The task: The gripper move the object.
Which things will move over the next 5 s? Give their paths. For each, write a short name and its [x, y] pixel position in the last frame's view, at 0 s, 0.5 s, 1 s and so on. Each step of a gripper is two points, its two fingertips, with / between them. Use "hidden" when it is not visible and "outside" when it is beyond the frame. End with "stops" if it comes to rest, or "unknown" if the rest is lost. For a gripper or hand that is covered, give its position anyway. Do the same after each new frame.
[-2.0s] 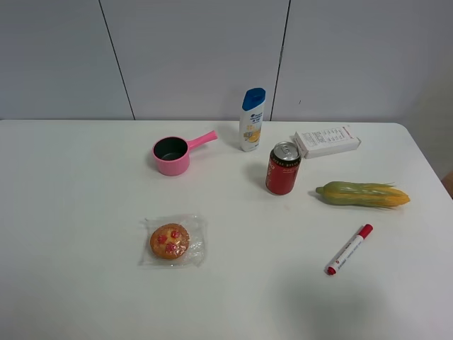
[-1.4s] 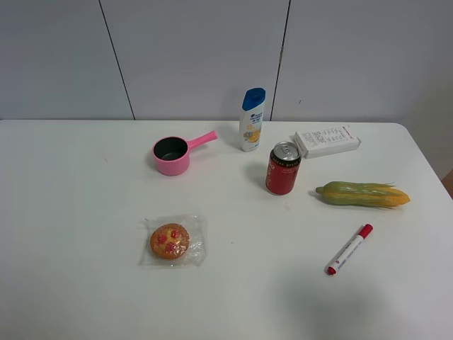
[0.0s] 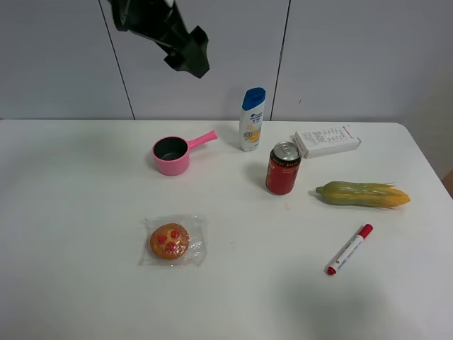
red soda can: [283, 168] [283, 168] [283, 168] [283, 168] [283, 168] [283, 168] [283, 168] [283, 167] [282, 164] [283, 158] [287, 169]
black robot gripper: [200, 75]/[174, 64] [268, 125]/[248, 113] [294, 150]/[271, 134] [302, 165]/[277, 146] [298, 174]/[273, 154] [292, 177]/[271, 158] [292, 176]/[271, 158] [291, 177]/[272, 161] [290, 174]/[273, 160] [291, 167]/[273, 153] [297, 177]/[277, 161]

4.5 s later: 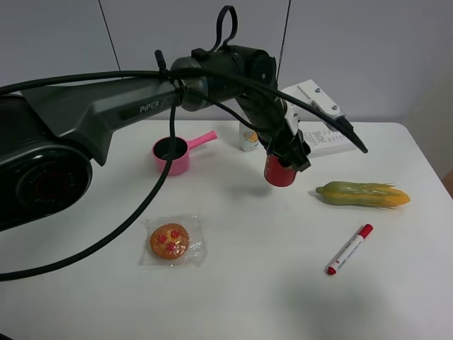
red soda can: [282, 158] [287, 169] [276, 157] [231, 135] [142, 153] [105, 171] [106, 178] [106, 184] stops
black robot gripper: [291, 166]/[273, 153] [297, 177]/[277, 161] [288, 165]/[265, 150] [244, 143]/[219, 130] [144, 164]/[144, 142] [104, 185]/[111, 165] [108, 189]/[114, 169] [112, 194]/[117, 173] [109, 189]/[113, 168] [98, 173]/[104, 152] outside

